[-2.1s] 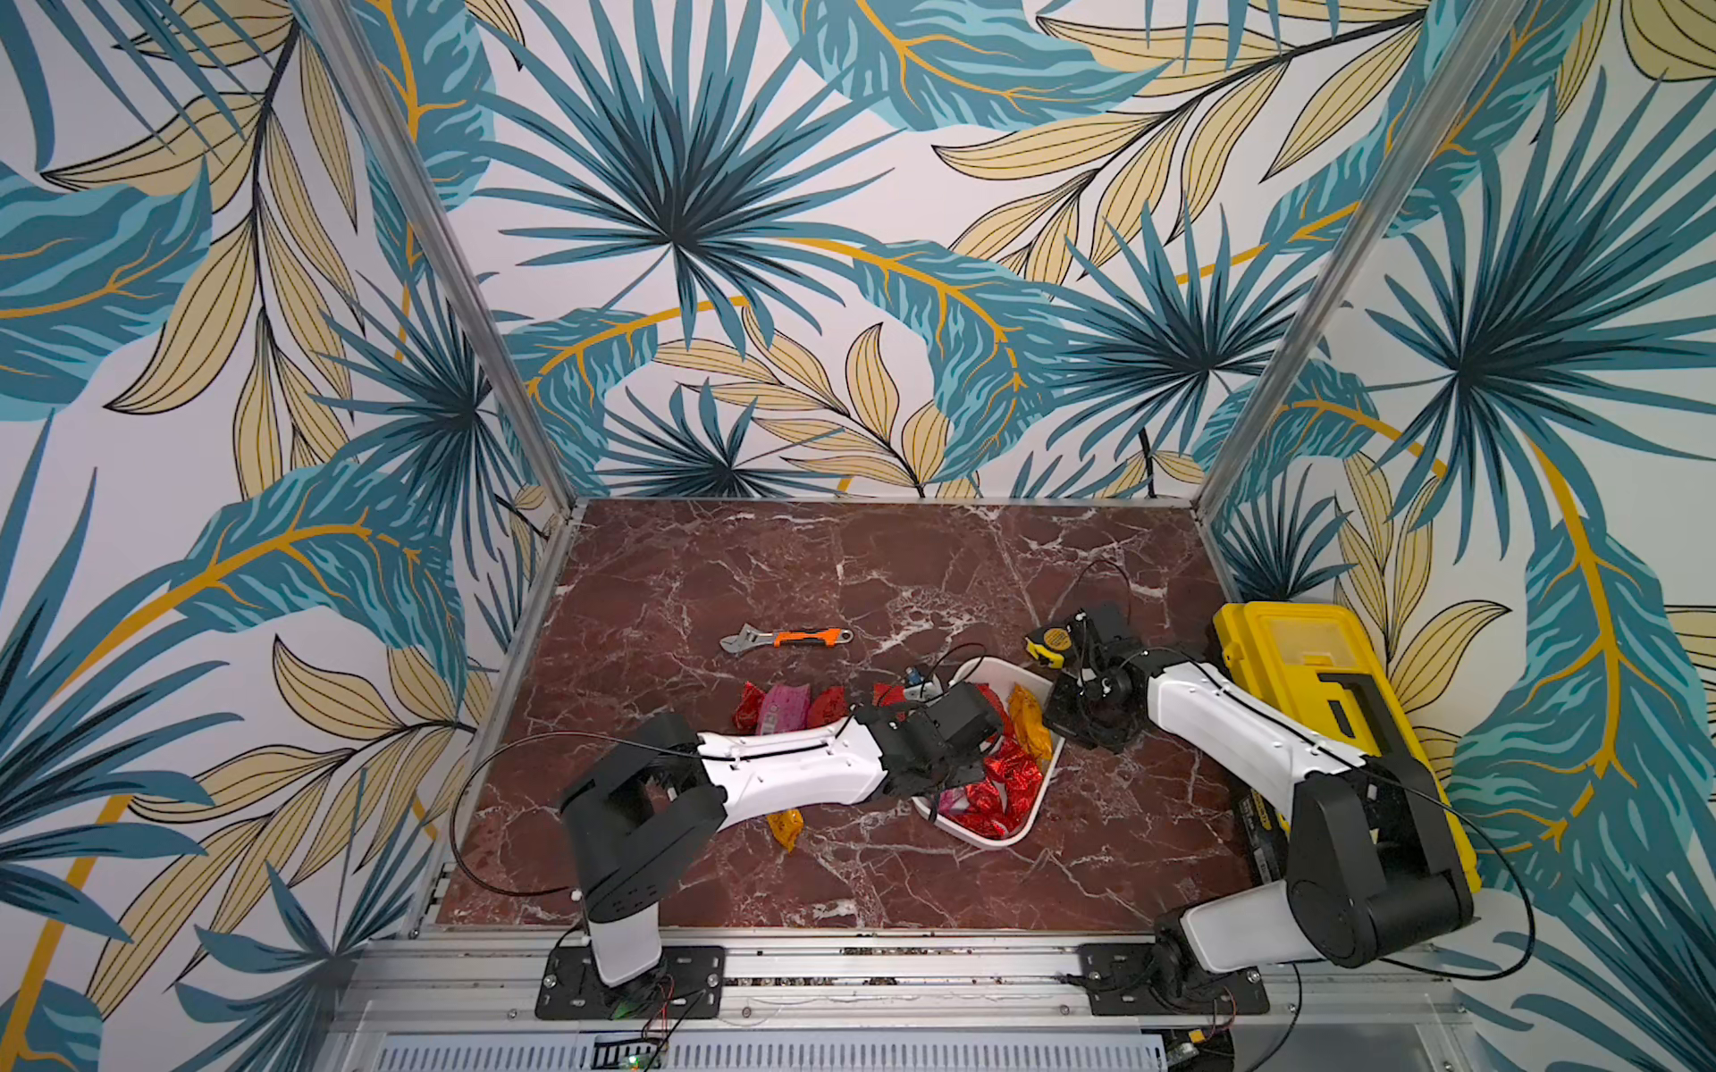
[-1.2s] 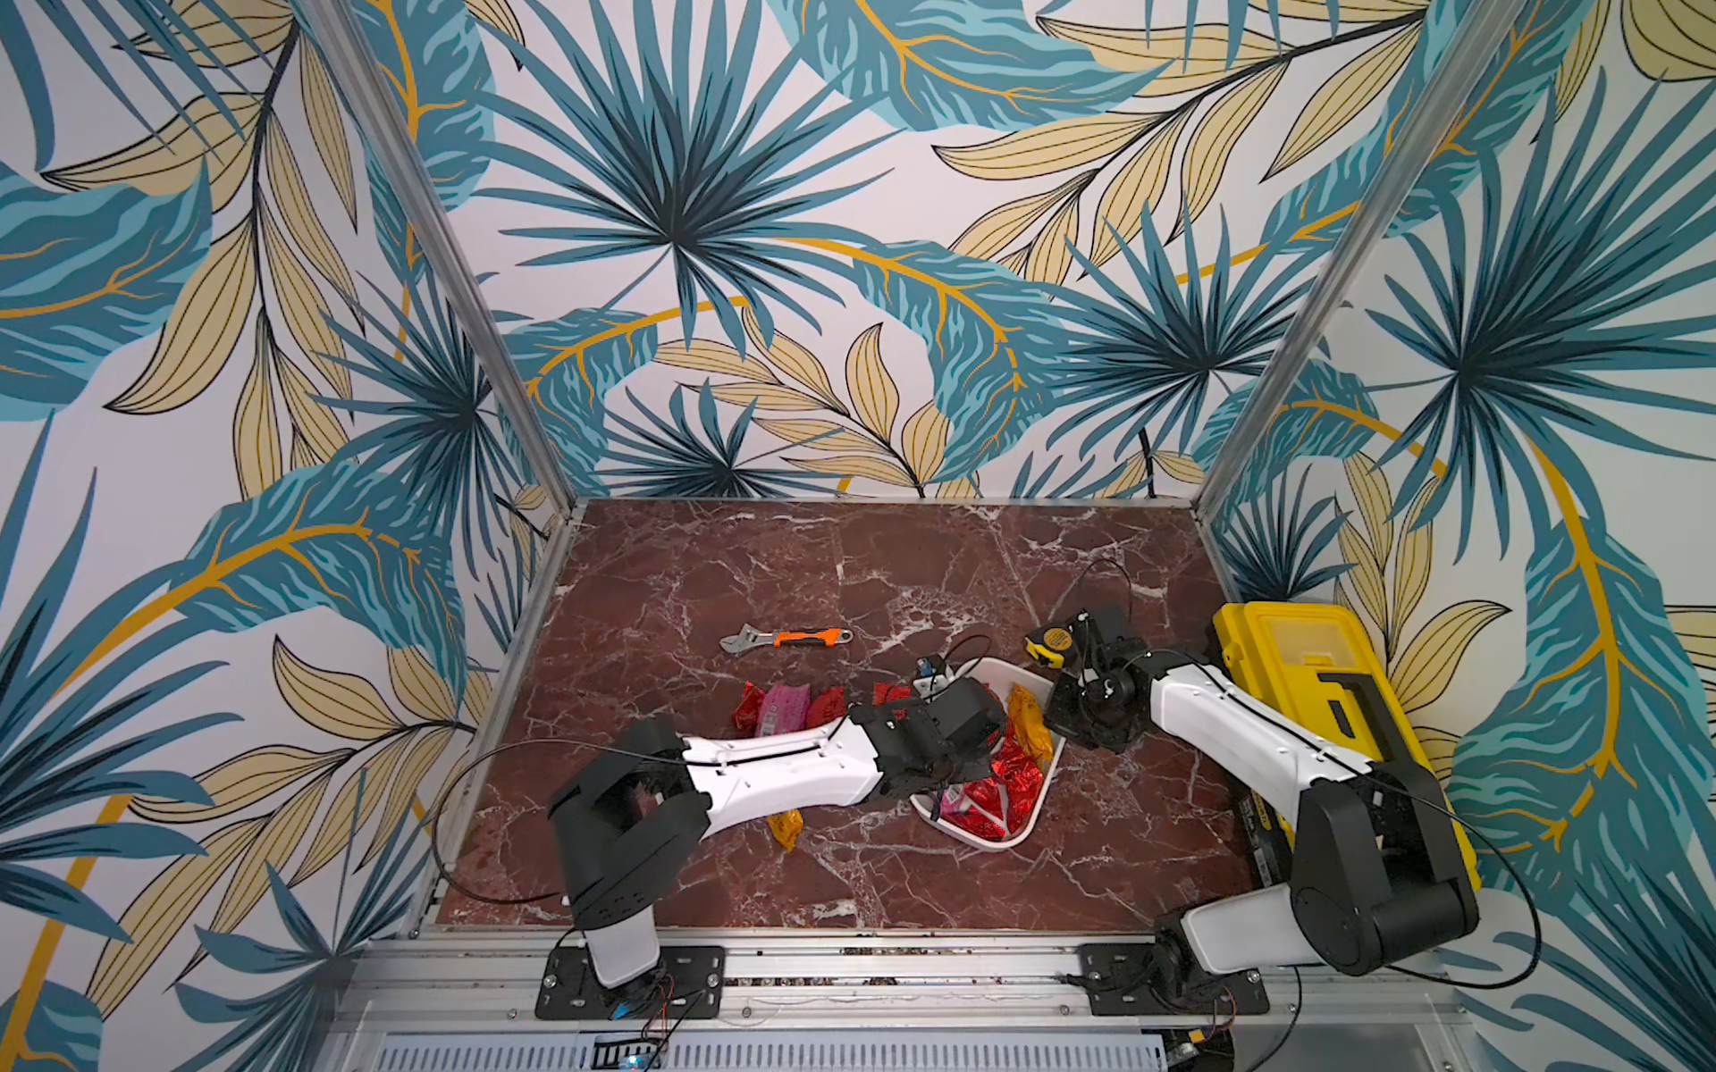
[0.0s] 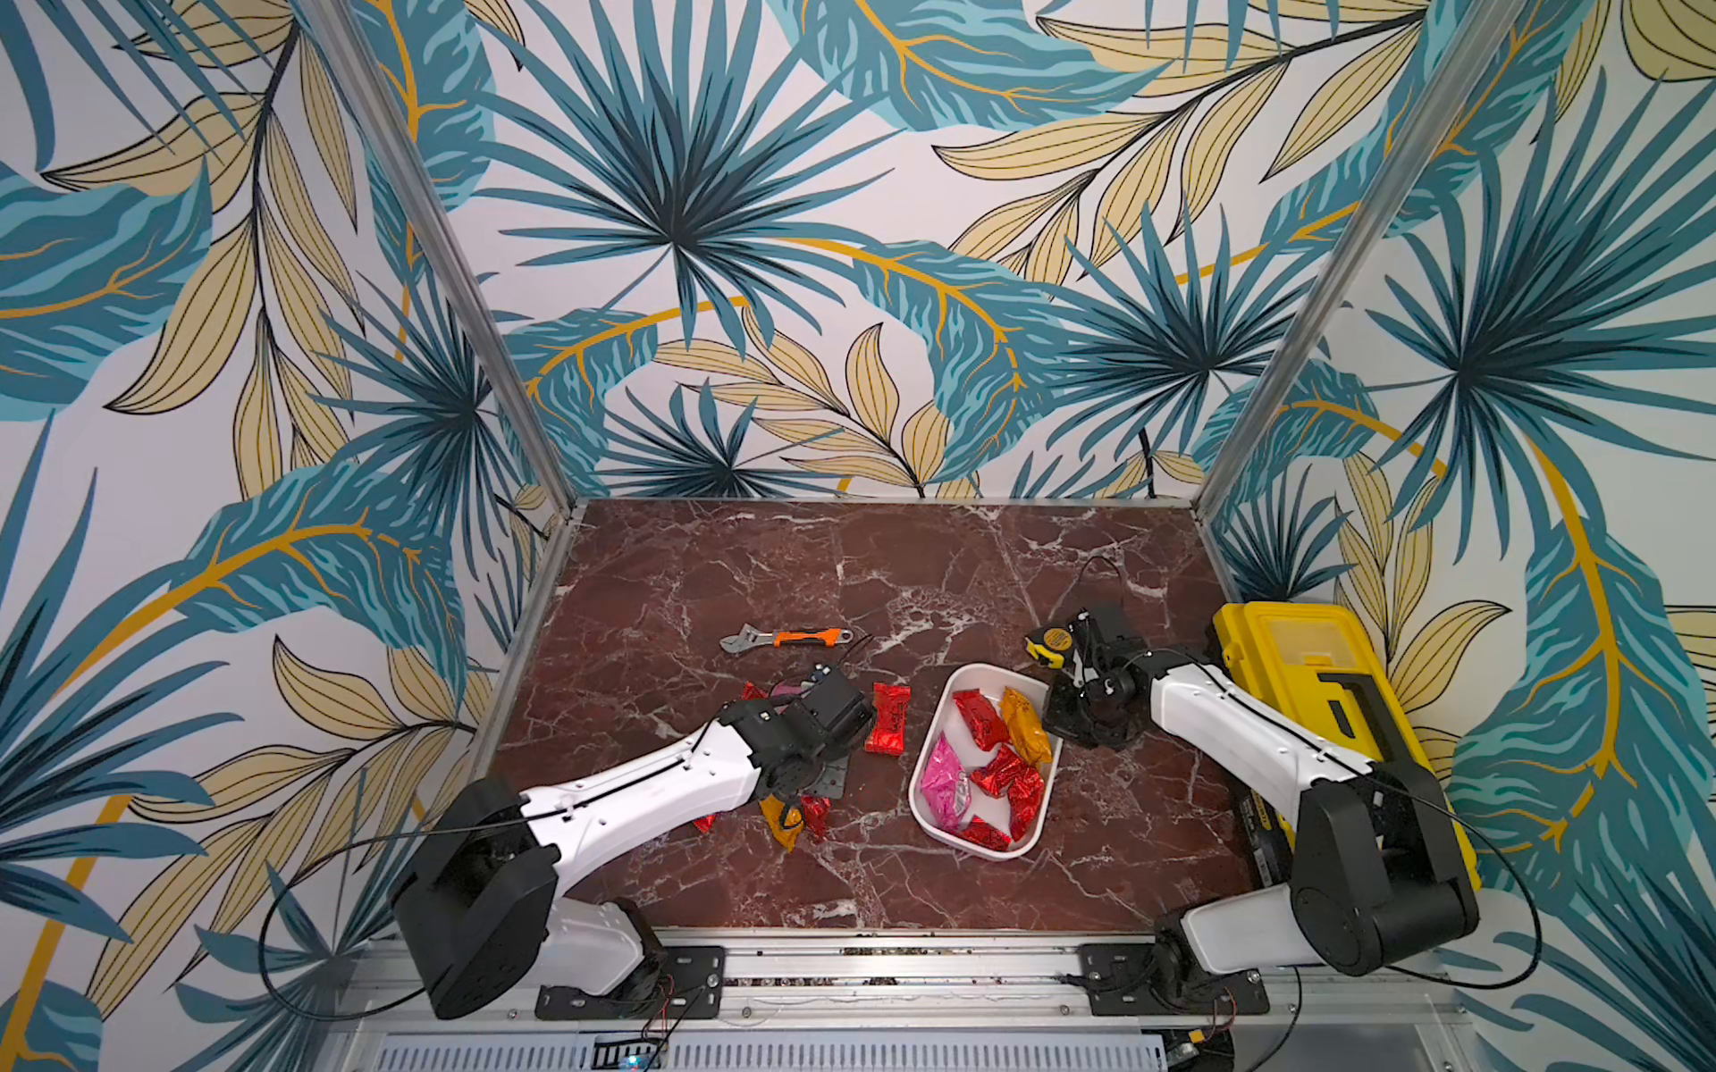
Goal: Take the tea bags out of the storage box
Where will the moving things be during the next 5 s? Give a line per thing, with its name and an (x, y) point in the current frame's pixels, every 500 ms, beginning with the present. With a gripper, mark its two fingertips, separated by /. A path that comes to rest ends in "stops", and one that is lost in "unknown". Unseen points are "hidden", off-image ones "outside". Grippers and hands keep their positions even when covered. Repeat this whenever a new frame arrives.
yellow tea bag: (1024, 726) (1024, 726) (1022, 729) (1022, 731) (1022, 732) (1022, 726) (1013, 720) (947, 747) (860, 788) stops
left gripper: (837, 791)/(818, 793) (845, 788)/(812, 785) (947, 766)/(920, 780) (997, 738)/(972, 756) (1027, 722)/(1007, 739) (1029, 717)/(1015, 727) (1019, 710)/(1006, 718) (948, 739)/(935, 749) (870, 782)/(854, 789) (881, 797)/(855, 801) (911, 770)/(893, 782)

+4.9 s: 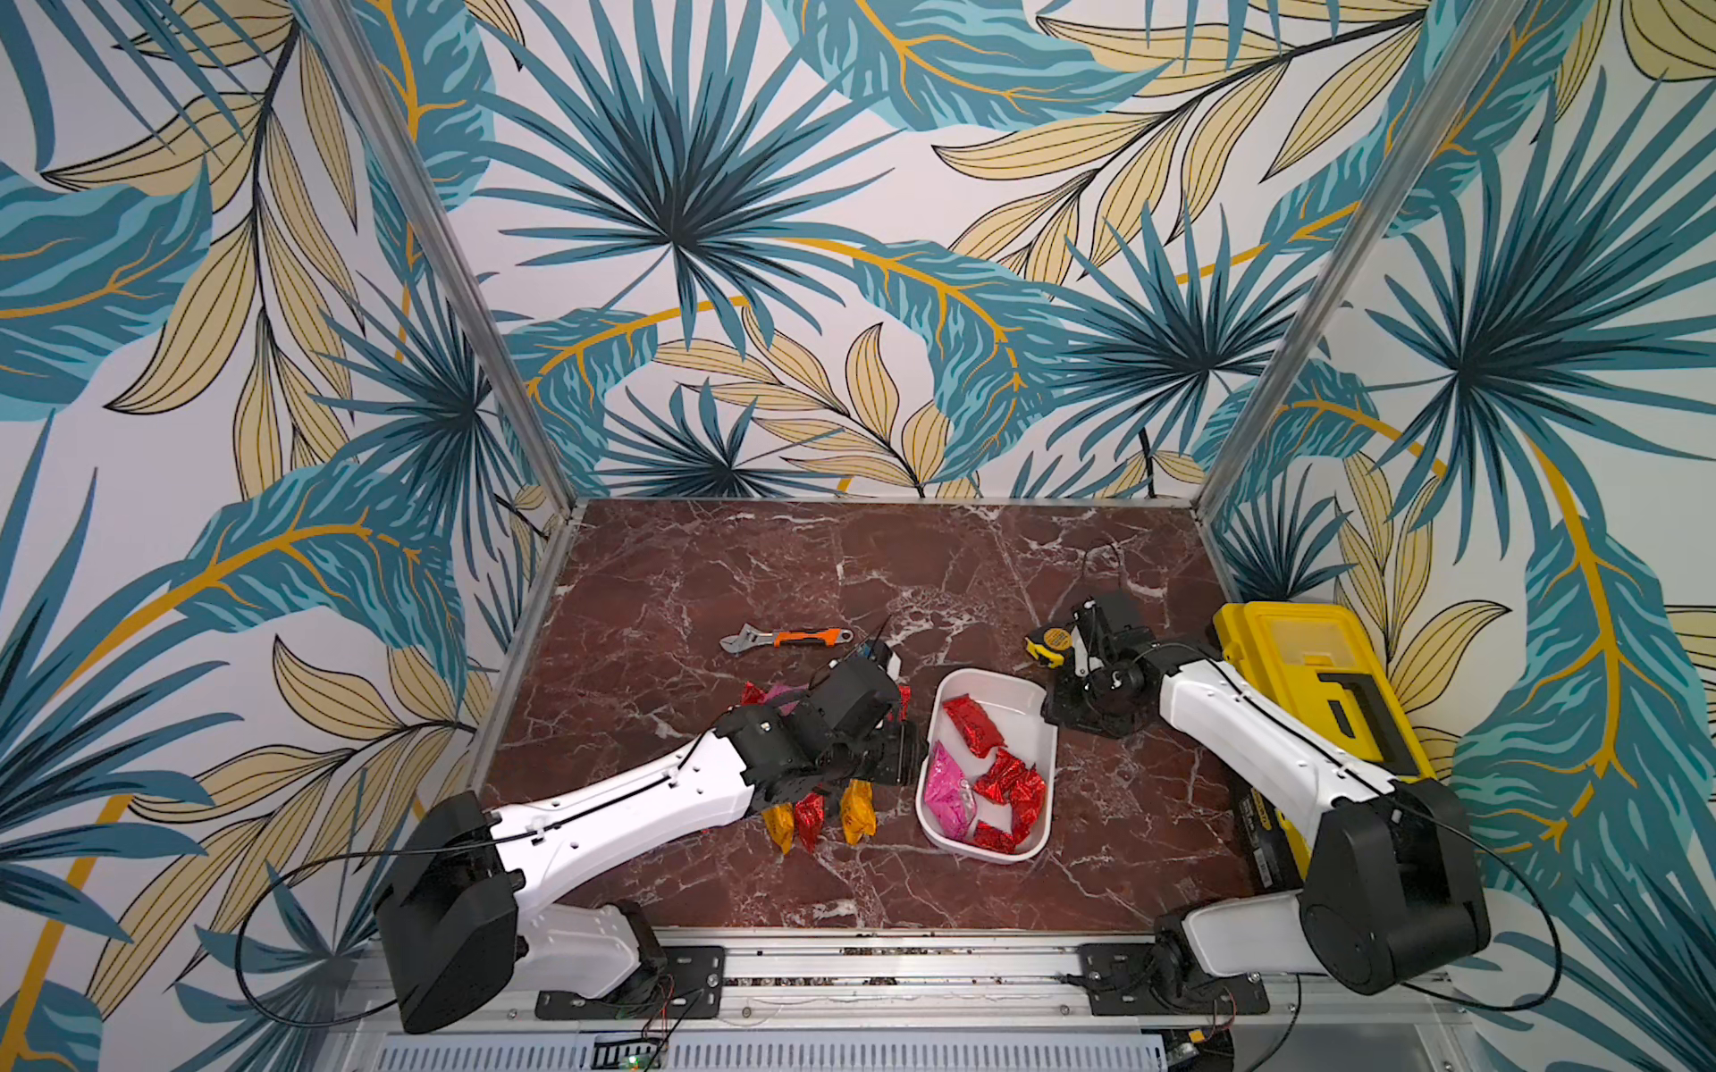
red tea bag: (976, 726) (976, 726) hidden hidden (995, 691) (1018, 706) (973, 747) (902, 771) (885, 781) stops
pink tea bag: (947, 791) (947, 791) (947, 791) (956, 791) (973, 791) stops
red tea bag: (1027, 804) (1027, 804) (1027, 804) (1035, 796) (1048, 783) stops
red tea bag: (992, 839) (992, 839) (992, 839) (1005, 833) (1025, 822) stops
left gripper: (909, 772)/(890, 783) (928, 761)/(914, 780) (933, 761)/(920, 780) (940, 768)/(930, 787) (952, 776)/(941, 794) (967, 769)/(955, 787) (885, 747)/(884, 772) (820, 742)/(827, 767) (812, 742)/(820, 766) (851, 742)/(857, 766) (917, 747)/(917, 771)
right gripper: (1043, 710)/(1056, 726) (987, 708)/(1003, 737) (960, 727)/(978, 750) (970, 721)/(984, 742) (986, 708)/(997, 729) (1019, 718)/(1028, 739) (980, 751)/(988, 772) (908, 773)/(916, 793) (884, 781)/(894, 800) (951, 746)/(964, 769) (990, 764)/(1004, 792)

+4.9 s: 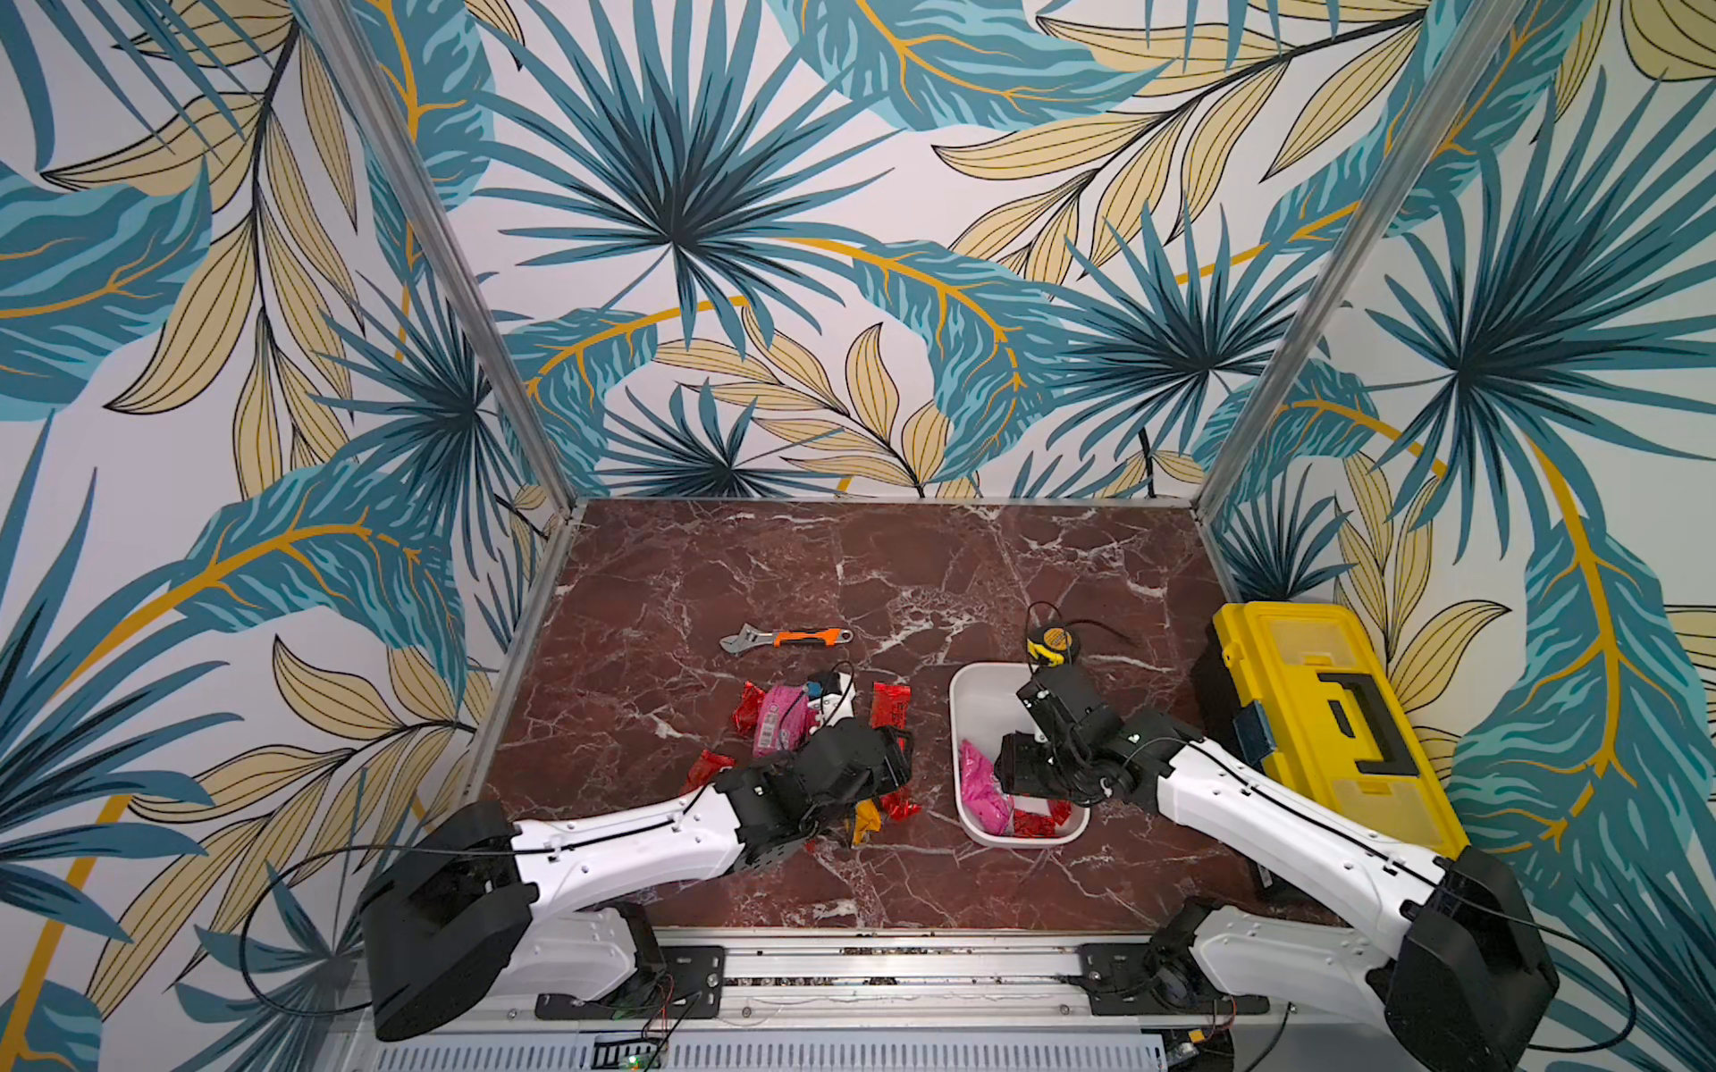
pink tea bag: (984, 788) (984, 788) (984, 790) (987, 780) (980, 757) (928, 716) stops
left gripper: (906, 745)/(909, 769) (947, 753)/(941, 777) (949, 753)/(943, 777) (939, 738)/(935, 763) (910, 721)/(909, 747) (826, 721)/(834, 745) (807, 729)/(815, 754) (817, 722)/(826, 746) (924, 734)/(916, 758) (1035, 764)/(1013, 788) (1037, 766)/(1021, 782)
right gripper: (998, 764)/(1011, 793) (971, 764)/(987, 788) (969, 764)/(980, 782) (981, 752)/(989, 770) (984, 727)/(990, 746) (925, 678)/(936, 697) (908, 687)/(925, 701) (913, 671)/(934, 690) (1027, 706)/(1041, 733) (1083, 766)/(1097, 796) (1083, 768)/(1097, 798)

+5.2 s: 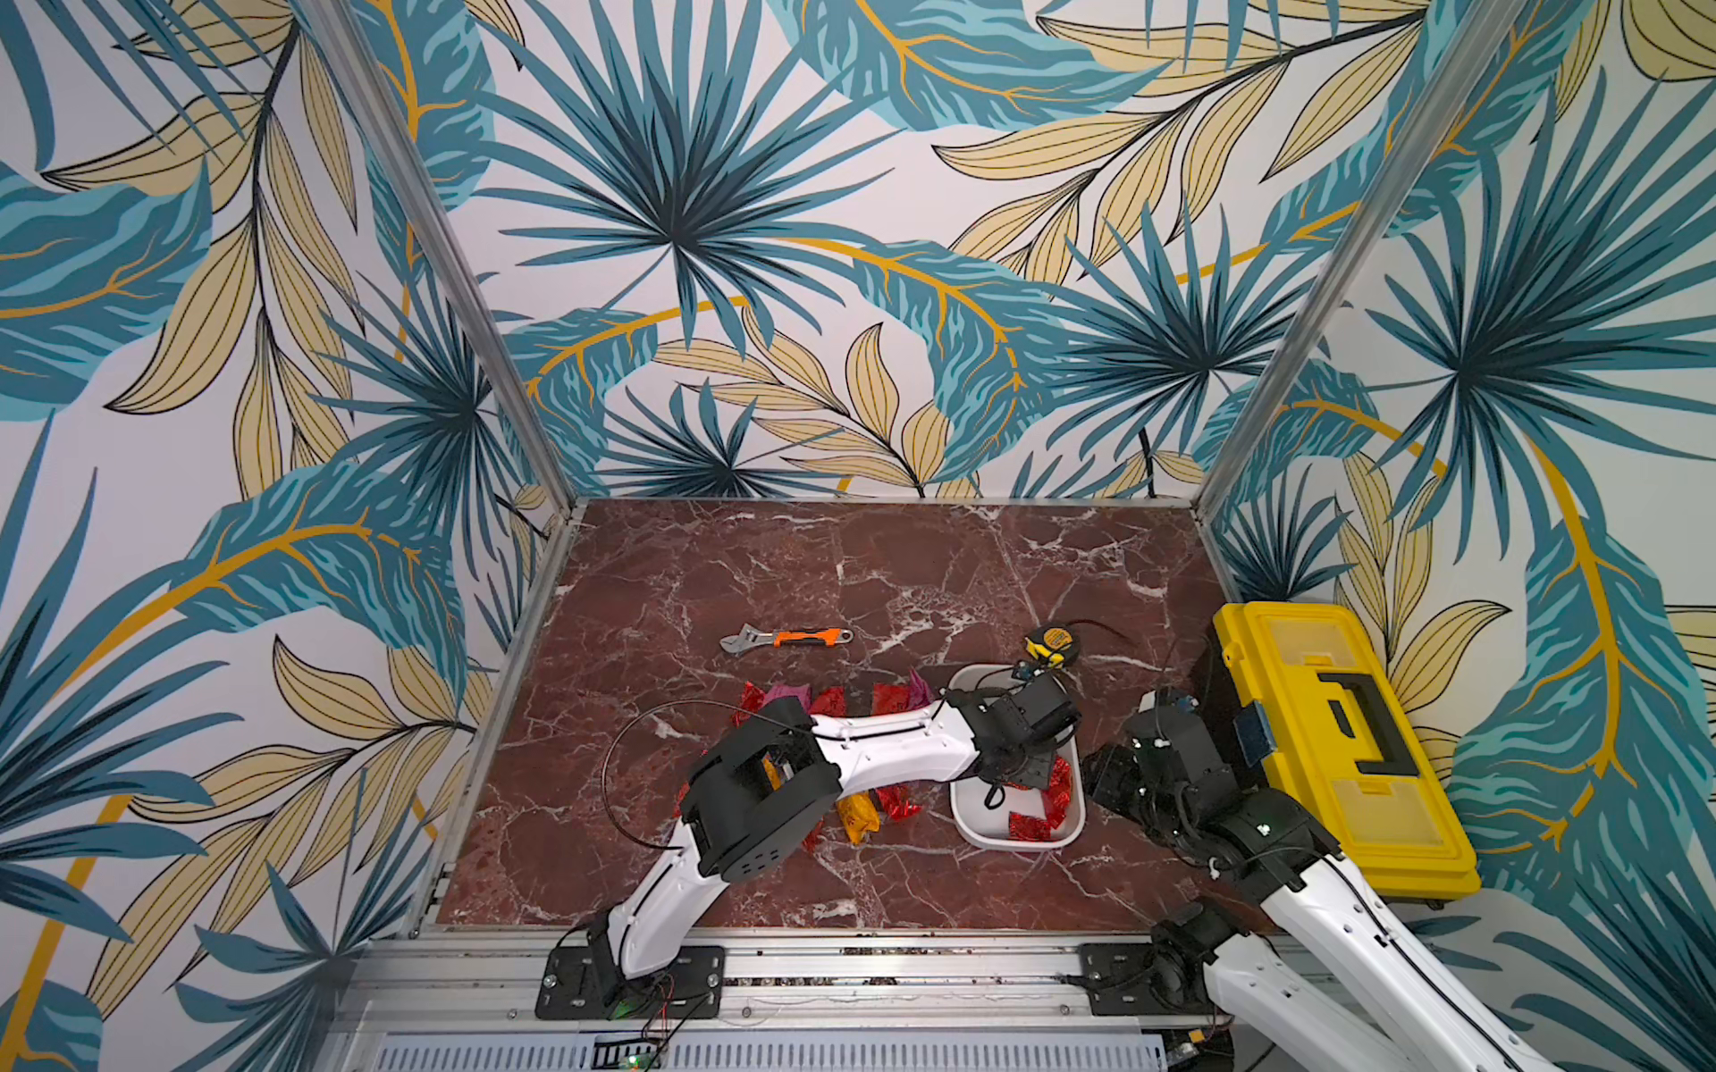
red tea bag: (1054, 788) (1054, 788) (1054, 788) (1054, 788) (1054, 788) (1054, 788) (1054, 788) (1054, 788) hidden hidden (1064, 729)
left gripper: (1038, 766)/(1024, 780) (1040, 734)/(1027, 748) (928, 721)/(912, 734) (743, 721)/(727, 730) (716, 728)/(696, 734) (718, 690)/(689, 709) (813, 692)/(791, 718) (919, 722)/(905, 749) (941, 740)/(930, 764) (971, 740)/(960, 761) (979, 740)/(968, 756)
right gripper: (1083, 769)/(1097, 799) (1075, 766)/(1089, 793) (1051, 724)/(1062, 753) (1044, 719)/(1055, 748) (1045, 723)/(1056, 752) (1057, 738)/(1069, 770) (1046, 766)/(1070, 788) (1032, 791)/(1067, 804) (1027, 796)/(1056, 807) (1032, 785)/(1054, 799) (1059, 756)/(1067, 777)

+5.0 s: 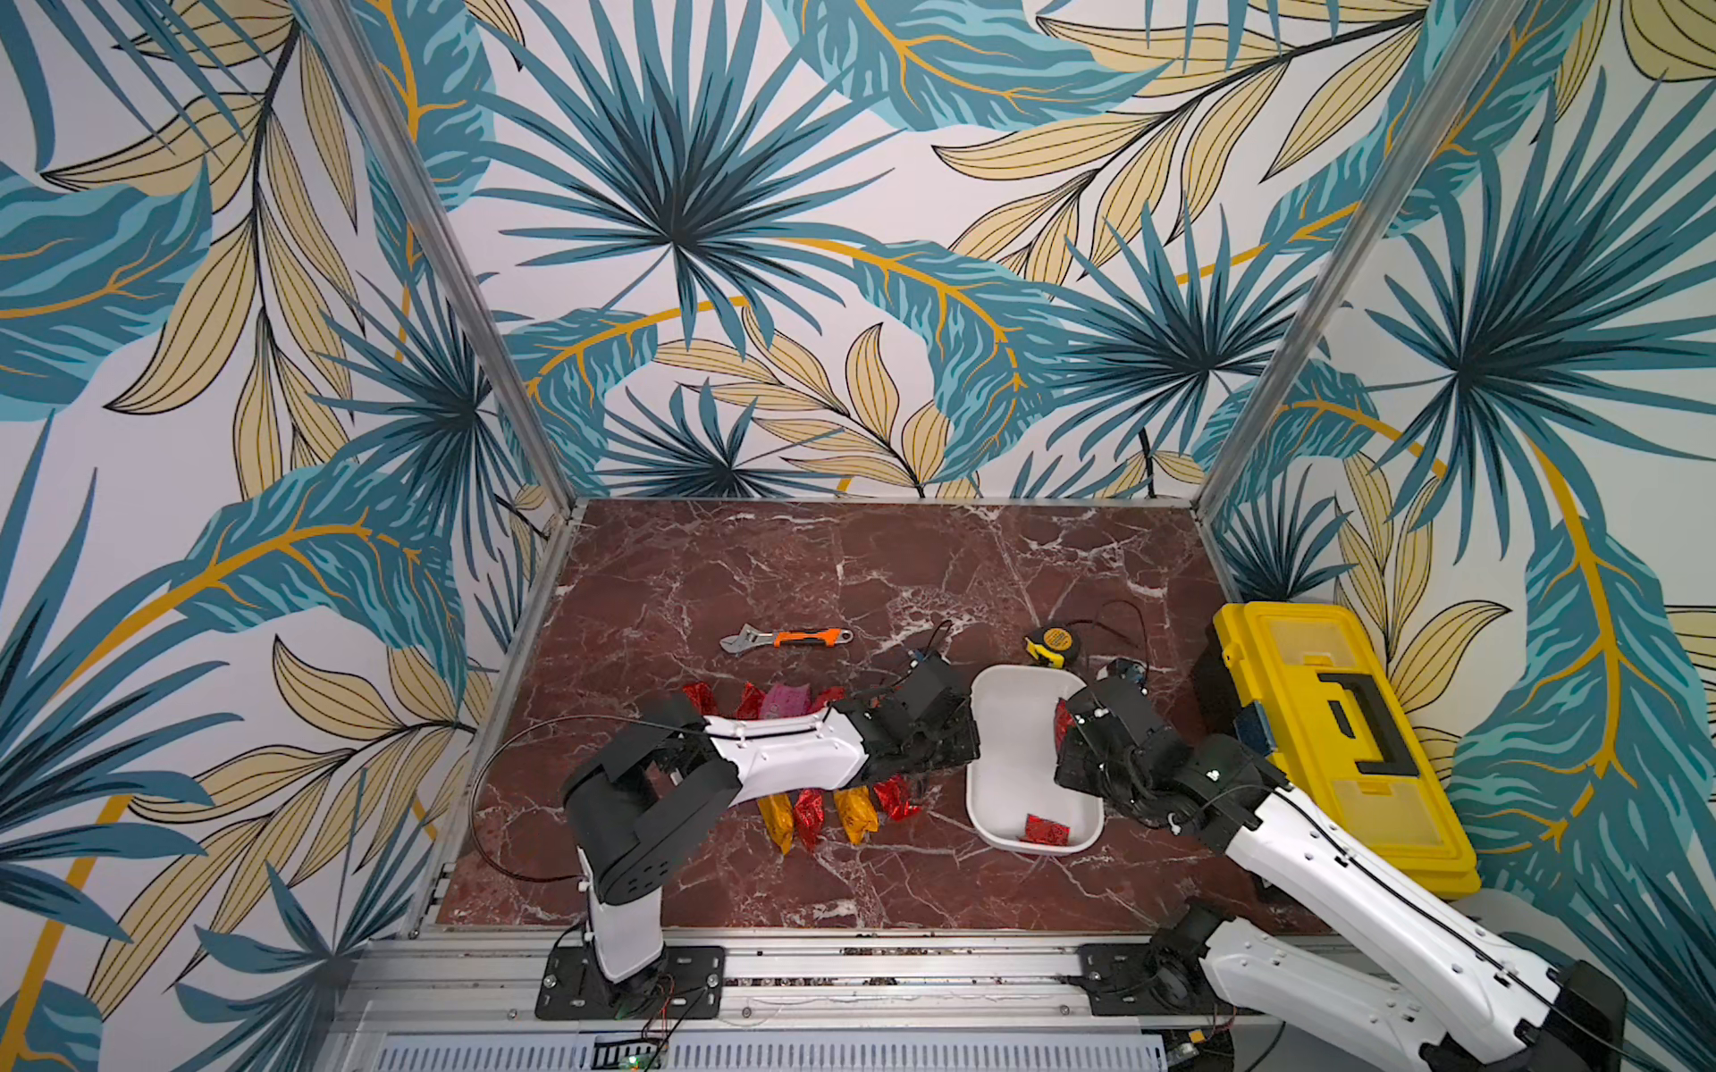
red tea bag: (1064, 729) (1068, 738) (1033, 750) (965, 710) (956, 710) (955, 710) hidden hidden hidden hidden hidden
left gripper: (979, 740)/(968, 756) (1005, 720)/(994, 737) (989, 674)/(979, 699) (872, 700)/(867, 729) (843, 704)/(843, 734) (872, 705)/(867, 734) (960, 732)/(953, 758) (998, 749)/(992, 771) (1008, 754)/(998, 778) stops
right gripper: (1059, 756)/(1067, 777) (1066, 767)/(1074, 786) (1041, 766)/(1051, 787) (969, 721)/(978, 742) (947, 716)/(964, 733) (995, 725)/(1014, 748) (1069, 778)/(1091, 806) (1087, 801)/(1109, 831) (1076, 793)/(1092, 825) (1071, 791)/(1082, 819) (1070, 791)/(1078, 815)

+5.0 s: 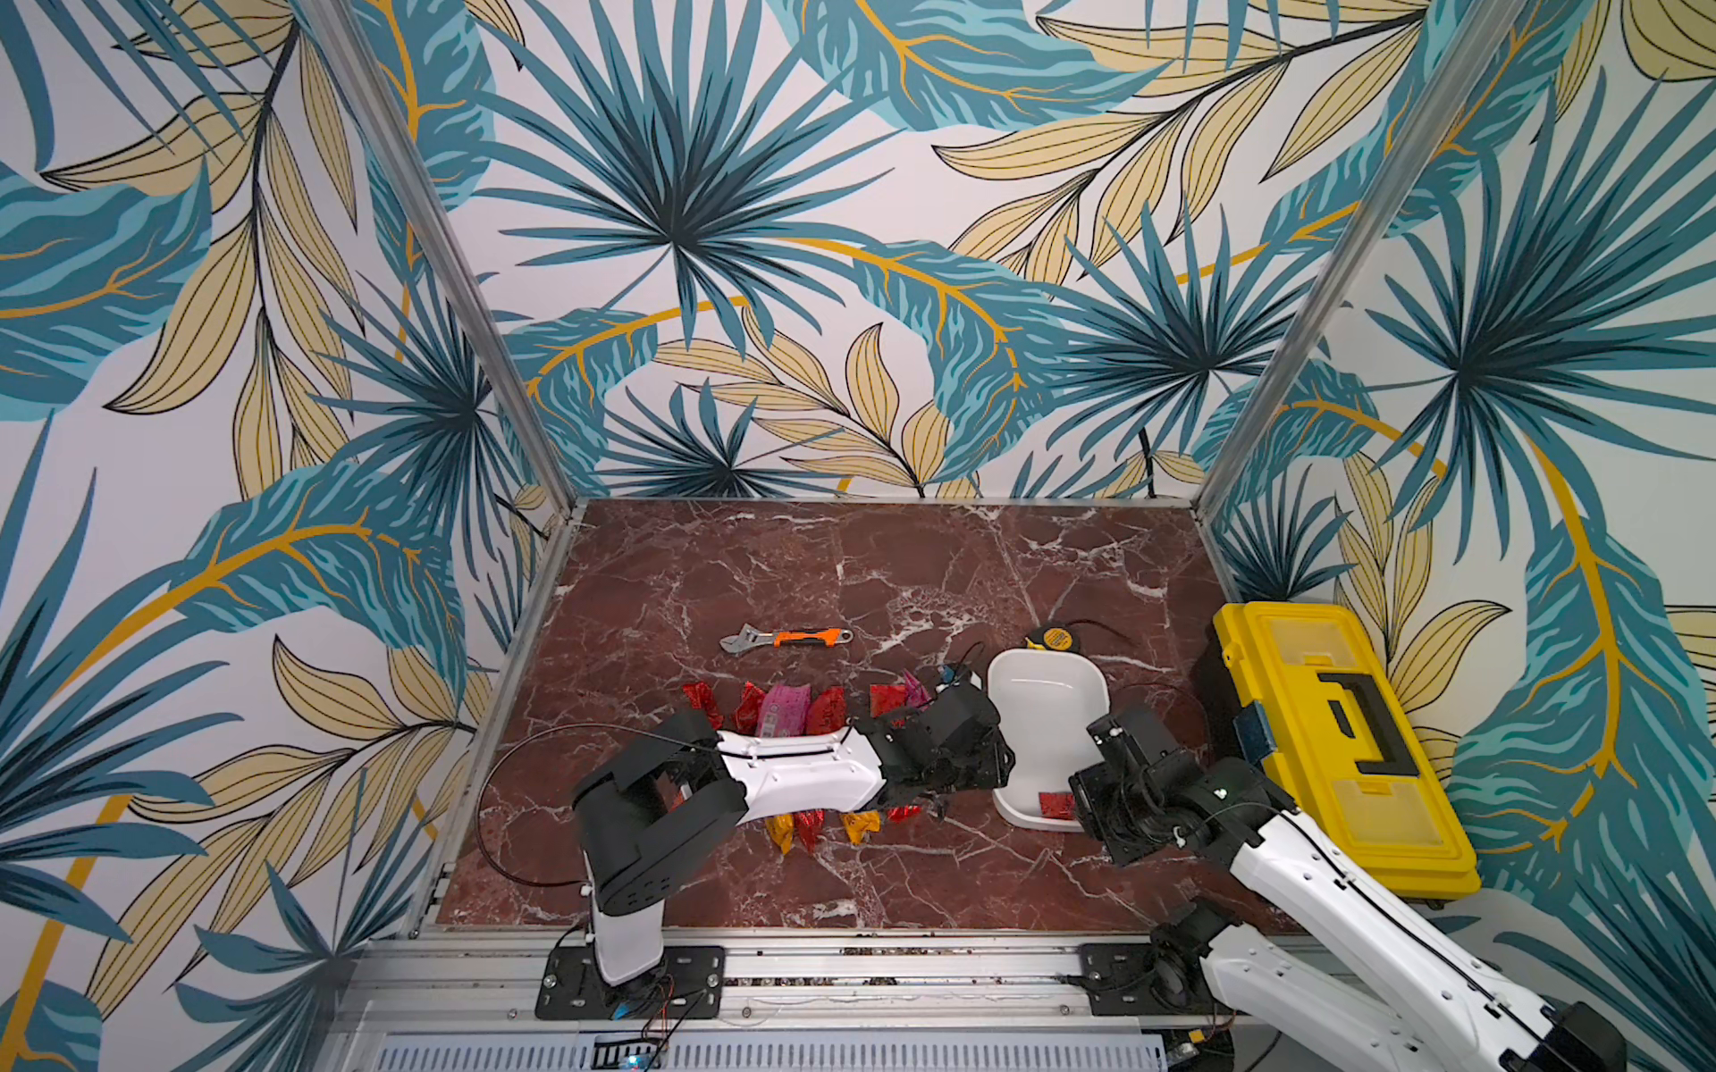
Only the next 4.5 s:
red tea bag: (1056, 804) (1051, 745) (979, 748) (942, 769) (939, 788) (948, 796) stops
left gripper: (1013, 756)/(1003, 780) (1000, 686)/(987, 724) (842, 681)/(853, 713) (809, 686)/(824, 718) (771, 677)/(787, 710) (686, 643)/(704, 678) (664, 640)/(678, 674) (678, 645)/(689, 680) (693, 646)/(702, 685) (700, 643)/(705, 683)
right gripper: (1070, 791)/(1078, 815) (1072, 742)/(1081, 756) (1003, 742)/(1013, 756) (961, 752)/(970, 768) (972, 744)/(983, 763) (1042, 683)/(1053, 712) (1071, 659)/(1084, 690) stops

